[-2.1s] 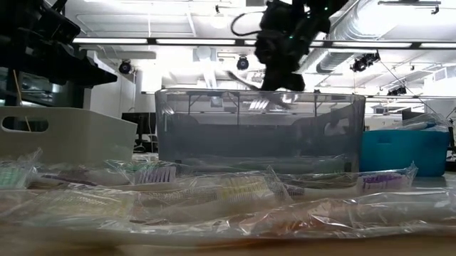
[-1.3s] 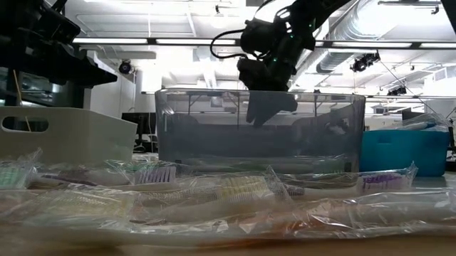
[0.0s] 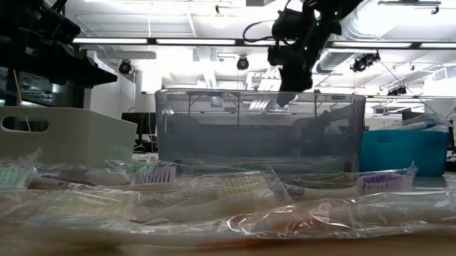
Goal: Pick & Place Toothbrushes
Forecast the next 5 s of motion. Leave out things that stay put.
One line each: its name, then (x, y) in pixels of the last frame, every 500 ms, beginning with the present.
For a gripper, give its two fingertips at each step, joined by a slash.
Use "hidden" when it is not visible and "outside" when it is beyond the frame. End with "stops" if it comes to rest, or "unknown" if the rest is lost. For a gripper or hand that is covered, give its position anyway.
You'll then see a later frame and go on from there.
wrapped green toothbrush: hidden hidden hidden hidden hidden hidden (259, 77) (266, 69) (256, 92) (240, 120) (237, 121)
translucent gray bin: (259, 137) (259, 137) (259, 137) (259, 137) (259, 137) (259, 137) (259, 137) (259, 137) (255, 136) (250, 136) (250, 136)
robot's right gripper: (277, 104)/(280, 107) (273, 133)/(273, 131) (267, 150)/(266, 148) (264, 157)/(263, 156) (267, 162)/(267, 162) (273, 133)/(273, 133) (294, 82)/(294, 83) (331, 75)/(331, 75) (330, 87)/(330, 87) (310, 109)/(307, 112) (298, 95)/(291, 105)

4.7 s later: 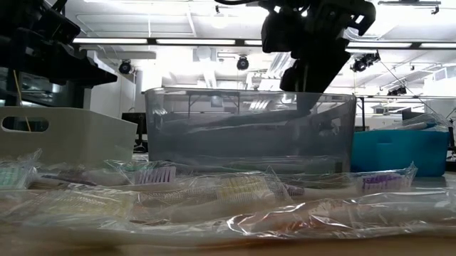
wrapped green toothbrush: (238, 120) (237, 122) (237, 122) (237, 122) (237, 106) (237, 98) (238, 119) (237, 151) stops
robot's right gripper: (306, 107)/(302, 112) (290, 70)/(281, 86) (298, 91)/(281, 99) (296, 117)/(279, 120) (279, 120)/(277, 120) (287, 96)/(285, 97) (291, 100)/(279, 100) (280, 70)/(270, 77) (273, 84)/(274, 87) (281, 105)/(282, 105) (251, 111)/(254, 114)

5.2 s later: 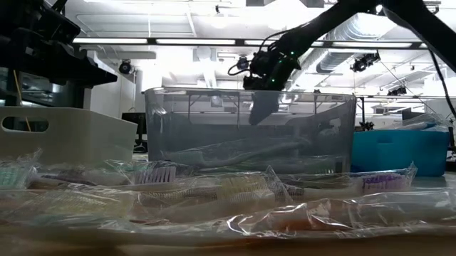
robot's right gripper: (249, 121)/(252, 124) (257, 133)/(263, 139) (254, 140)/(264, 145) (266, 148)/(270, 149) (260, 151)/(258, 151) (254, 151)/(251, 152) (257, 158)/(254, 157) (260, 151)/(258, 149) (240, 140)/(240, 142) (250, 151)/(246, 151) (271, 159)/(266, 158)

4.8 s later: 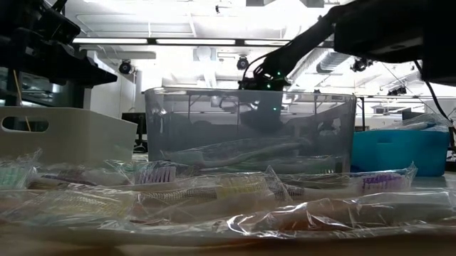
robot's right gripper: (268, 156)/(263, 154) (268, 162)/(263, 160) (262, 160)/(256, 159) (253, 157)/(248, 156) (256, 159)/(255, 159) (261, 153)/(261, 153) (265, 133)/(265, 133) (294, 158)/(294, 158) (286, 157)/(285, 157) (283, 165)/(281, 164) (283, 134)/(283, 134)

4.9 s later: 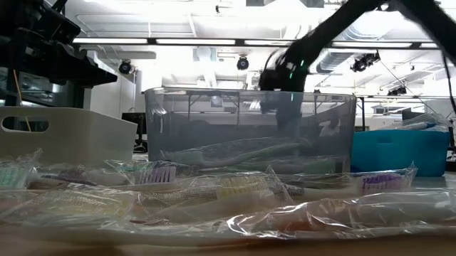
wrapped green toothbrush: hidden (269, 71) (272, 73) (257, 84) (252, 134) (255, 143) stops
wrapped orange toothbrush: (244, 217) (244, 217) (244, 217) (244, 217) (244, 217) (244, 217) (244, 217) (237, 220) (231, 223) stops
robot's right gripper: (282, 145)/(282, 145) (295, 85)/(295, 86) (320, 78)/(319, 79) (301, 83)/(301, 85) (302, 109)/(302, 115) (304, 85)/(304, 94) (423, 37)/(400, 55) outside/(434, 121) outside/(398, 210) outside/(420, 196) (449, 211)/(363, 181)

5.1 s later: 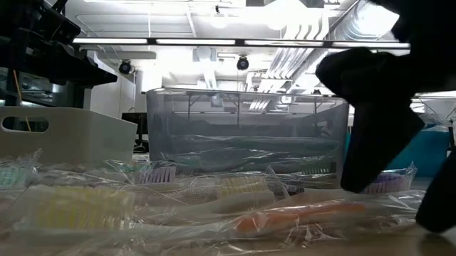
wrapped orange toothbrush: (232, 221) (228, 223) (241, 53) (307, 3) (235, 5) (216, 6) (202, 7) (199, 7) (199, 7) (142, 36) (110, 69)
robot's left gripper: (115, 78)/(104, 74) (115, 78)/(104, 74) (115, 78)/(104, 74) (118, 80)/(110, 79) (125, 48)/(119, 40) (151, 34)/(147, 20) (189, 8)/outside (198, 3)/outside outside (149, 38)/(148, 37) (105, 80)/(104, 80)
robot's right gripper: (431, 227)/(355, 193) (439, 243)/(411, 232) (417, 97)/(411, 99) outside (243, 11)/(244, 12) outside/(204, 0) (194, 4)/(195, 5) (194, 6)/(194, 7) (193, 0)/(195, 7) outside/(233, 14) outside/(240, 21)

